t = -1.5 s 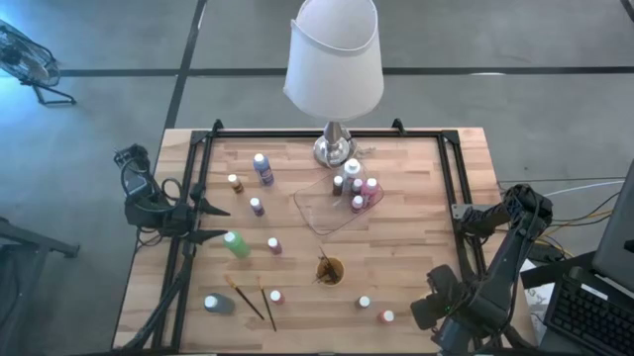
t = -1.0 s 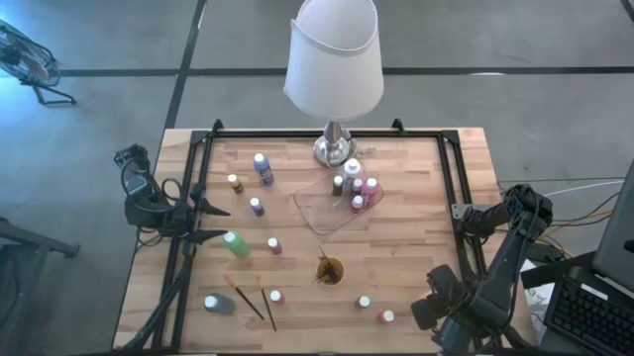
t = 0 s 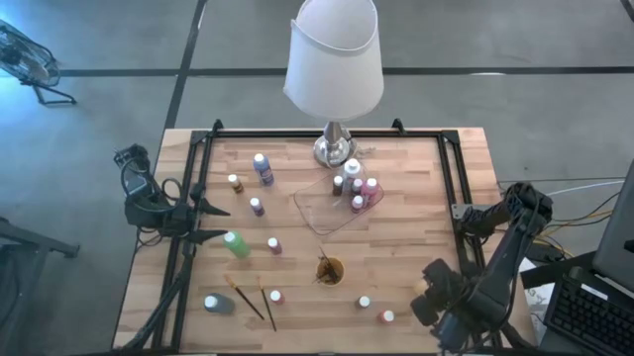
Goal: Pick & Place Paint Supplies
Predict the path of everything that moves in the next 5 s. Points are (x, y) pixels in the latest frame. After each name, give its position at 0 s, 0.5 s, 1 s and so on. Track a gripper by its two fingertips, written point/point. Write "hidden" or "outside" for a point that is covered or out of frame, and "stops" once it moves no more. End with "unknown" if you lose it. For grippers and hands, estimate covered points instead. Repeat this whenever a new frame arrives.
yellow paint bottle: (425, 291) (416, 275) (407, 259) (390, 240) (370, 220) (349, 203) (342, 191) (339, 190) (344, 189) stops
robot's right gripper: (433, 291)/(440, 286) (427, 278)/(434, 273) (414, 264)/(420, 258) (408, 243)/(413, 238) (381, 223)/(385, 217) (362, 204)/(366, 197) (353, 189)/(357, 182) (342, 189)/(346, 183) (345, 187)/(349, 181) (345, 187)/(349, 181) (349, 190)/(353, 184)

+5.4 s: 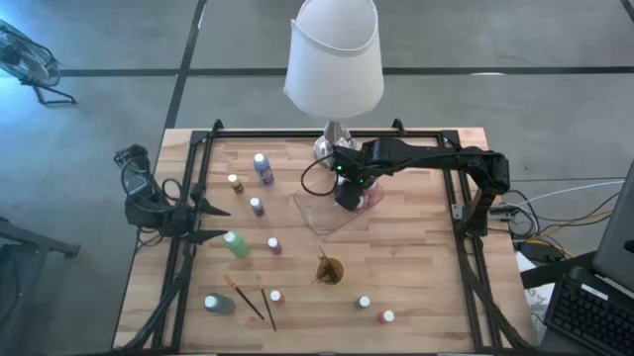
robot's left gripper: (230, 216)/(228, 232) (230, 216)/(228, 232) (230, 216)/(228, 232) (230, 216)/(228, 232) (230, 216)/(228, 232) (230, 216)/(228, 232) (230, 216)/(228, 232) (230, 216)/(228, 232) (229, 214)/(227, 231) (227, 211)/(224, 227) (222, 186)/(225, 200)
robot's right gripper: (350, 188)/(354, 182) (348, 190)/(355, 179) (351, 182)/(358, 172) (354, 185)/(360, 176) (367, 198)/(370, 192) (375, 232)/(375, 230) (381, 226)/(382, 226) (396, 238)/(396, 238) (404, 226)/(404, 226) (422, 199)/(422, 199) (431, 185)/(431, 185)

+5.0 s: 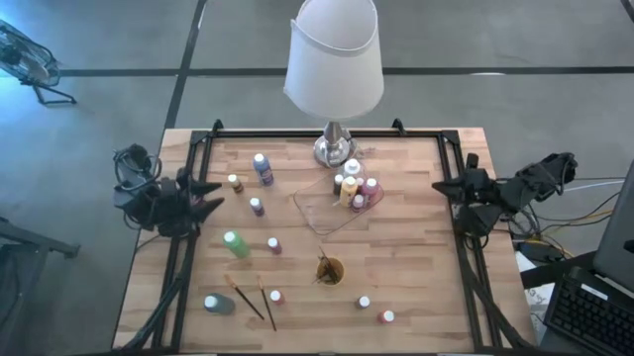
robot's left gripper: (222, 186)/(225, 200) (222, 185)/(225, 200) (225, 187)/(230, 202) (244, 196)/(250, 214) (269, 183)/(276, 201) (270, 154)/(277, 169) (259, 142)/(268, 154) (256, 140)/(266, 150) (257, 147)/(266, 156) stops
robot's right gripper: (431, 185)/(431, 185) (450, 174)/(450, 173) stops

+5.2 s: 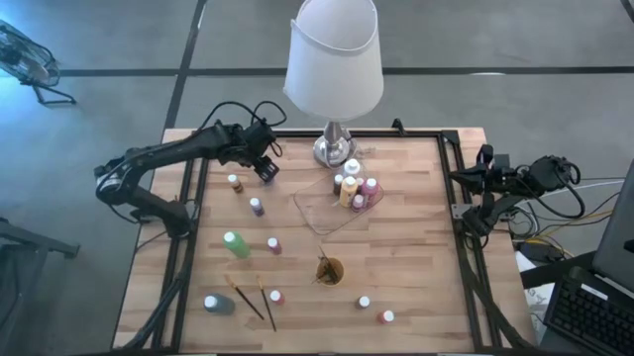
large blue paint bottle: (263, 170) (263, 169) (264, 169) (273, 170) (287, 174) (300, 182) (313, 191) (317, 197) (316, 202) (317, 202) (320, 192)
robot's left gripper: (258, 153)/(266, 161) (259, 155)/(264, 160) (258, 152)/(263, 158) (261, 153)/(266, 158) (282, 158)/(284, 165) (304, 171)/(306, 178) (315, 173)/(317, 180) (312, 177)/(314, 185) (314, 187)/(315, 195) (314, 189)/(316, 196) (317, 177)/(319, 184)

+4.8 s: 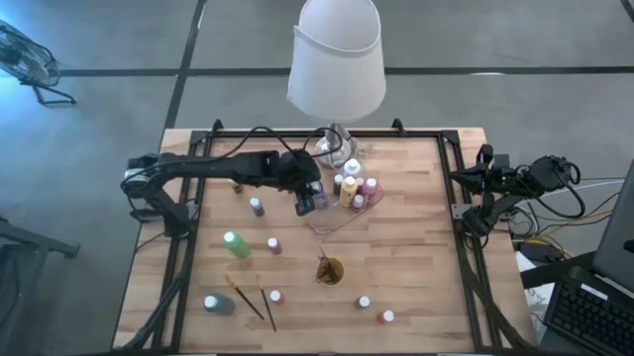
large blue paint bottle: (318, 195) (323, 188) (324, 185) stops
robot's left gripper: (316, 181)/(318, 188) (320, 175)/(323, 182) (322, 170)/(325, 177) (324, 168)/(327, 175) (327, 167)/(331, 176) (326, 165)/(330, 175) (325, 163)/(330, 176) (321, 163)/(326, 176) (316, 163)/(321, 176) (303, 167)/(308, 181) (278, 170)/(284, 184)

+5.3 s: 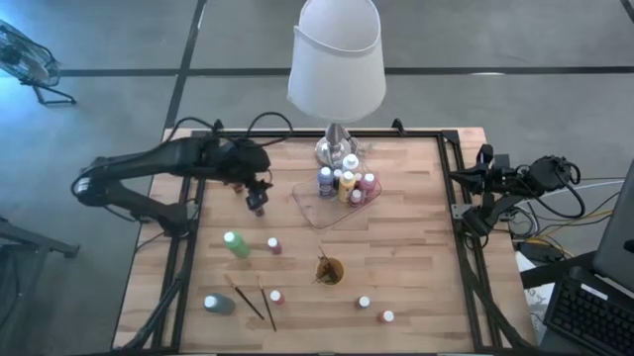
robot's left gripper: (267, 169)/(272, 183) (249, 180)/(254, 195) (235, 168)/(245, 181) (229, 162)/(240, 172) (228, 167)/(239, 176) (230, 170)/(241, 178) (230, 170)/(241, 178) (231, 174)/(241, 182) stops

